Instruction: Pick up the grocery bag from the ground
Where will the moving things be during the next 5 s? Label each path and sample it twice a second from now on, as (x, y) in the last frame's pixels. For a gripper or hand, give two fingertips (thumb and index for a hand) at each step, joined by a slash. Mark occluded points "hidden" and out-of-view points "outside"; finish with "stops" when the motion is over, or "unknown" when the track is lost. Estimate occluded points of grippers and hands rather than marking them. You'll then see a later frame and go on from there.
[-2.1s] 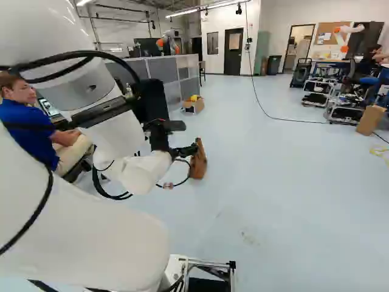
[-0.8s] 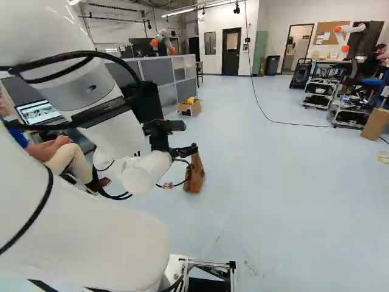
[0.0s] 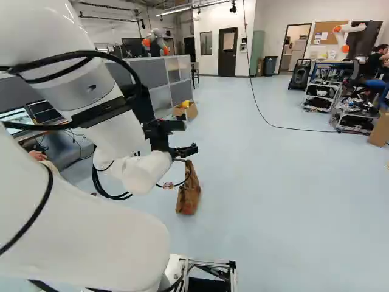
brown paper grocery bag: (189, 190) (187, 206) (187, 209) stops
black robot gripper: (195, 145)/(197, 150) (195, 145)/(197, 150) (195, 145)/(197, 150) (187, 145)/(196, 149) (180, 145)/(195, 149) (172, 145)/(194, 148) (164, 164)/(191, 163) (166, 177)/(191, 175) (169, 185)/(192, 183) (171, 192)/(192, 190) (172, 198)/(193, 196)
seated person's hand: (43, 153)/(47, 158) outside outside outside outside (17, 171)/(22, 176) (17, 171)/(22, 176) (17, 171)/(22, 176) (17, 170)/(22, 175) (15, 169)/(20, 175) (14, 170)/(19, 175)

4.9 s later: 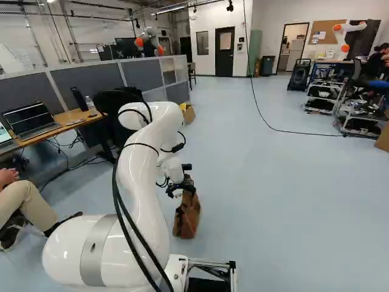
brown paper grocery bag: (187, 209) (187, 209) (187, 209) (187, 209) (186, 207) (185, 201) (184, 195) (182, 187) (181, 178) (180, 169) (179, 161)
black robot gripper: (172, 197)/(193, 195) (174, 203)/(193, 200) (179, 205)/(189, 203) (182, 204)/(185, 204) (182, 201)/(185, 201) (181, 194)/(184, 193) (179, 187)/(182, 186) (178, 179)/(181, 178) (177, 171)/(180, 170) (176, 163)/(179, 162) (175, 155)/(178, 155)

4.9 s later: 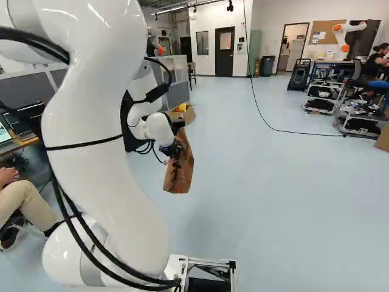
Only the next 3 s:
brown paper grocery bag: (179, 162) (179, 160) (179, 157) (180, 154) (181, 149) (181, 143) (182, 139)
black robot gripper: (175, 156)/(178, 155) (175, 154)/(179, 153) (177, 152)/(180, 152) (179, 150)/(182, 150) stops

